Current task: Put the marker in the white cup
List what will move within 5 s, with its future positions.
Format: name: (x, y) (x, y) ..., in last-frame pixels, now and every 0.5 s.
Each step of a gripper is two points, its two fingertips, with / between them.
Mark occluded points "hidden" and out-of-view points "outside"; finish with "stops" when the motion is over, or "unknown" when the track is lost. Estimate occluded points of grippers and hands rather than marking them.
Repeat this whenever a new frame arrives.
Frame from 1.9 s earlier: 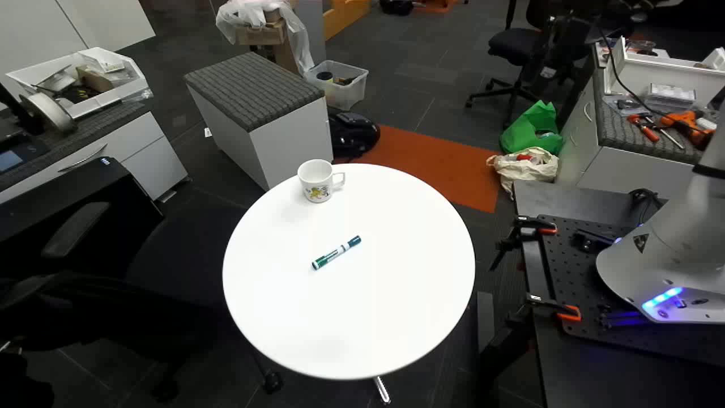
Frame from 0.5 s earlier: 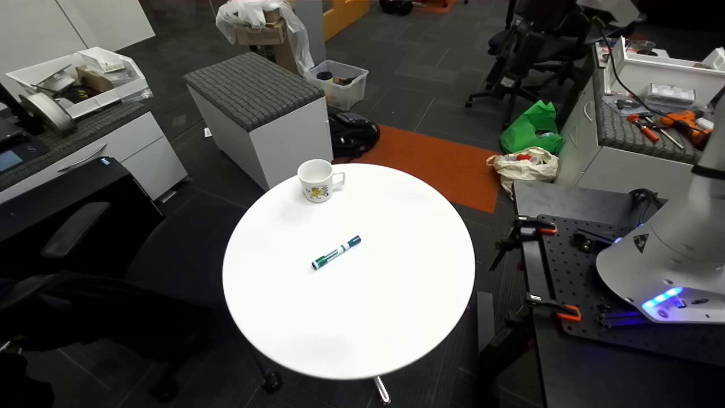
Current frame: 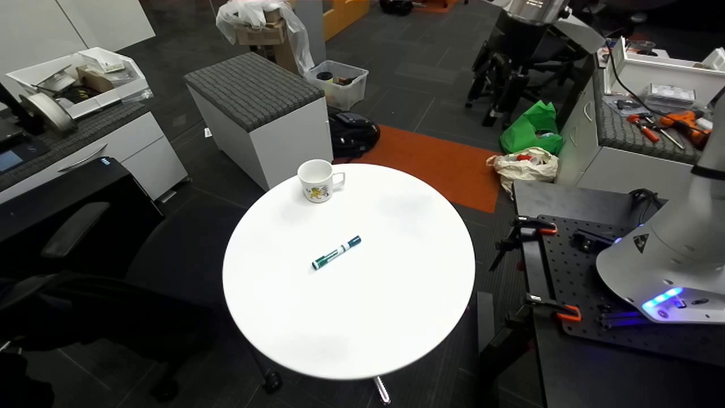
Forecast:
gripper: (471, 99)/(485, 124) (436, 101)/(456, 131) (418, 130)/(445, 157) (405, 146)/(435, 172) (392, 160)/(420, 185) (391, 161)/(419, 185) (374, 178)/(403, 202) (356, 194)/(384, 217) (350, 207)/(379, 227) (348, 218)/(374, 239) (338, 226)/(365, 247)

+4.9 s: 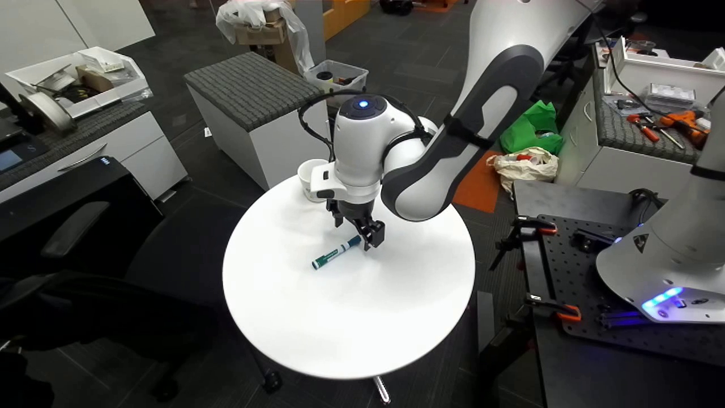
green marker: (336, 252) (336, 252) (336, 252) (336, 252) (336, 252) (334, 250) (331, 235) (329, 214) (332, 188) (333, 171) (347, 146)
gripper: (339, 225)/(366, 246) (332, 231)/(359, 252) (329, 236)/(352, 255) (330, 241)/(348, 255) (333, 247)/(339, 252) (333, 247)/(338, 252) (329, 236)/(334, 241) (328, 212)/(333, 218) (330, 188)/(334, 194) (331, 170)/(335, 176) (343, 139)/(347, 146)

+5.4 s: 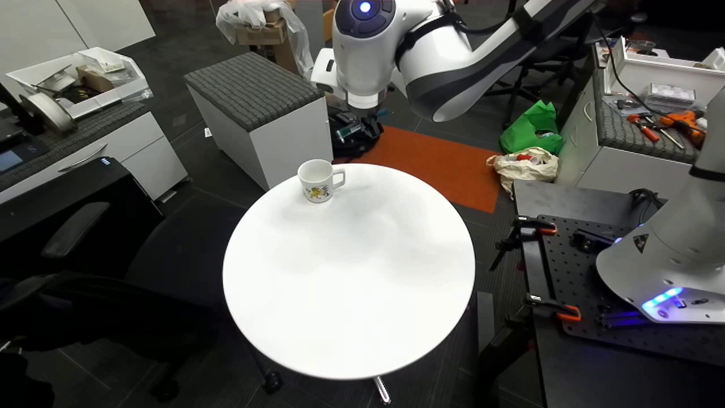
green marker: (361, 124) (372, 119) (354, 118) (338, 122) (335, 136) (334, 146) (328, 155) (322, 160) (319, 165) stops
gripper: (360, 121)/(363, 127) (372, 116)/(377, 121) (350, 112)/(356, 117) (337, 117)/(343, 122) (334, 132)/(340, 136) (334, 141)/(340, 144) (326, 145)/(332, 147) (317, 146)/(324, 148) (315, 148)/(322, 151) (307, 146)/(331, 154) (303, 131)/(334, 144)

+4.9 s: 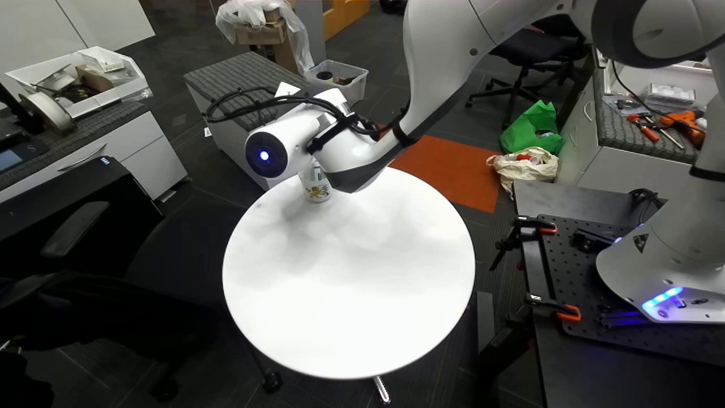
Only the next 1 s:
gripper: (303, 134)/(334, 146) (307, 109)/(334, 132) (318, 128)/(339, 157)

